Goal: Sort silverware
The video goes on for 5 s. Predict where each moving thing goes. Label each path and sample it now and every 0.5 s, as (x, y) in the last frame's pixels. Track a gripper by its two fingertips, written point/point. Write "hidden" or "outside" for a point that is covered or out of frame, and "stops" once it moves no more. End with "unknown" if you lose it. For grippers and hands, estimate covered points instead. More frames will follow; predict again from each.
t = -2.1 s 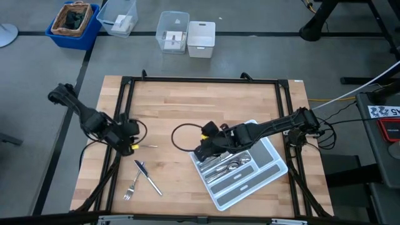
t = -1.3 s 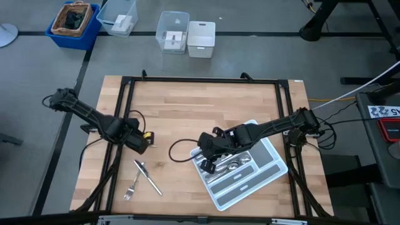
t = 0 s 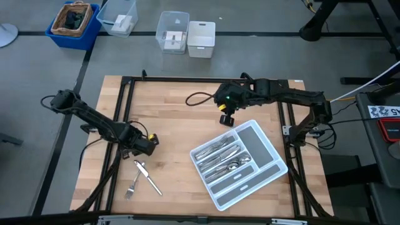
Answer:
robot's left gripper: (145, 151)/(148, 150) (146, 147)/(148, 145) (147, 147)/(150, 146) (146, 148)/(148, 145) (141, 152)/(143, 150) (143, 155)/(145, 153) (141, 152)/(144, 150) (141, 144)/(143, 142) stops

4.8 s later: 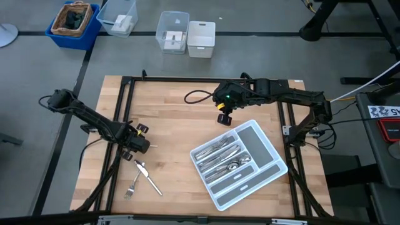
silver fork: (139, 146) (138, 144) hidden (184, 126) (196, 136) (207, 145) (212, 148) stops
robot's left gripper: (140, 145)/(141, 142) (140, 144)/(141, 143) (157, 134)/(157, 134) (184, 126)/(184, 126) (204, 146)/(204, 146) (208, 152)/(208, 152) (209, 147)/(209, 148) (208, 145)/(210, 148) (216, 147)/(218, 147) (195, 152)/(198, 153) (171, 190)/(175, 191)
robot's right gripper: (216, 105)/(217, 103) (216, 105)/(217, 103) (216, 105)/(217, 103) (216, 105)/(217, 103) (216, 105)/(217, 103) (216, 105)/(217, 103) (216, 105)/(217, 103) (216, 105)/(217, 103) (216, 105)/(217, 103) (217, 112)/(218, 110) (241, 118)/(240, 116)

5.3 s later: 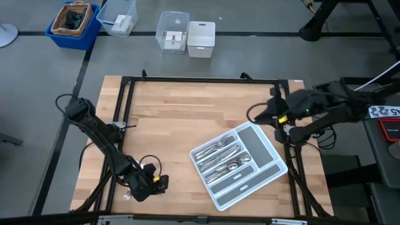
silver table knife: hidden (148, 178) (148, 178) (148, 178) (151, 174) (154, 170) (157, 166) (165, 165) (173, 165) (183, 162) (198, 151)
robot's left gripper: (160, 193)/(165, 192) (148, 184)/(154, 183) (146, 179)/(152, 180) (145, 179)/(151, 179) (148, 175)/(153, 175) (151, 172)/(152, 172) (158, 166)/(159, 166) (165, 164)/(166, 164) (175, 164)/(176, 164) (181, 165)/(181, 166) (194, 161)/(195, 161)
robot's right gripper: (253, 122)/(253, 119) (262, 127)/(262, 124) (258, 146)/(258, 143) (253, 150)/(253, 148) stops

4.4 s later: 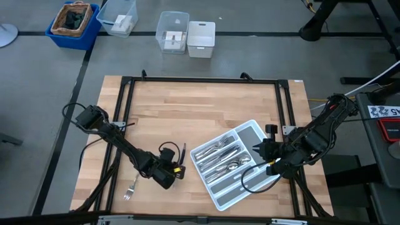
silver table knife: (179, 164) (195, 153) (211, 141) (215, 147) (218, 152) (221, 157) stops
robot's left gripper: (180, 166)/(181, 166) (189, 163)/(190, 163) (212, 143)/(212, 144) (220, 150)/(220, 151) (219, 156)/(219, 157) (219, 156)/(219, 157) (207, 149)/(208, 150) (166, 146)/(167, 147) (137, 160)/(141, 163) (134, 171)/(139, 174) (132, 175)/(137, 177)
robot's right gripper: (253, 150)/(253, 148) (253, 150)/(253, 148) (254, 153)/(254, 150) (268, 139)/(267, 137) (270, 136)/(269, 134) (266, 138)/(266, 136) (261, 137)/(261, 135) (254, 128)/(254, 126) (251, 119)/(252, 117) stops

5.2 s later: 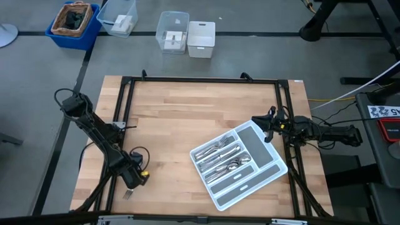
silver fork: (134, 181) (134, 181) (164, 163) (194, 145) (211, 140) (213, 136) (217, 138) (218, 139) (218, 139) (219, 142) (217, 149)
robot's left gripper: (133, 176)/(138, 179) (135, 177)/(135, 178) (169, 177)/(169, 177) (195, 145)/(195, 145) (213, 137)/(213, 137) (213, 133)/(213, 133) (216, 134)/(216, 134) (224, 146)/(224, 146) (223, 138)/(223, 138) (222, 137)/(222, 137) (219, 144)/(219, 144)

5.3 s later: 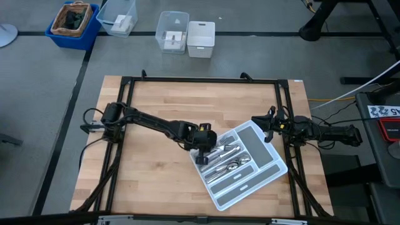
silver fork: (213, 149) (221, 152) (217, 149) (217, 147) (221, 148) stops
robot's left gripper: (214, 146)/(214, 146) (216, 153)/(216, 153) (216, 144)/(216, 144) (216, 143)/(216, 143) (222, 143)/(222, 143) (218, 146)/(218, 146) (220, 149)/(220, 149) (219, 152)/(219, 152) (218, 147)/(218, 147) stops

